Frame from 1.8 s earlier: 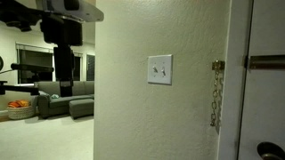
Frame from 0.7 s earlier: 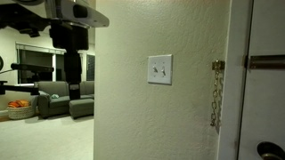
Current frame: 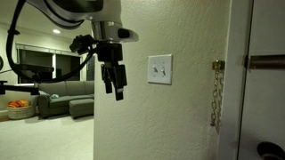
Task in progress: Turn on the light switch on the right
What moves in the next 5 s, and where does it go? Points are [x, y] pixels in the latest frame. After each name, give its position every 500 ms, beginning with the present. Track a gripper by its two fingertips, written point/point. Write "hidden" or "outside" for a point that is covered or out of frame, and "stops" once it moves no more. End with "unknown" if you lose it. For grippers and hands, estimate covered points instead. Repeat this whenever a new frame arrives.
gripper: [120, 100]/[110, 94] [120, 101]/[110, 95] [134, 97]/[122, 91] [154, 91]/[140, 87] [164, 77]/[148, 77] [169, 74]/[155, 74] [171, 75]/[161, 75] [164, 75]/[162, 75] [163, 74]/[161, 74] [162, 64]/[160, 64] [161, 65]/[154, 66]

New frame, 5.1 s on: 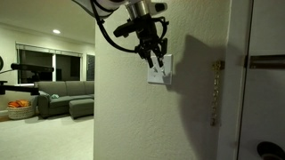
gripper: [162, 67]/[153, 68] [165, 70]/[149, 71] [165, 73]/[154, 73] [164, 73]/[161, 73] [163, 73]/[162, 73] [163, 71]/[162, 71] [163, 69]/[162, 69] [163, 69]/[162, 69] [165, 61]/[160, 61] [163, 55]/[149, 57] [156, 70]/[138, 70]

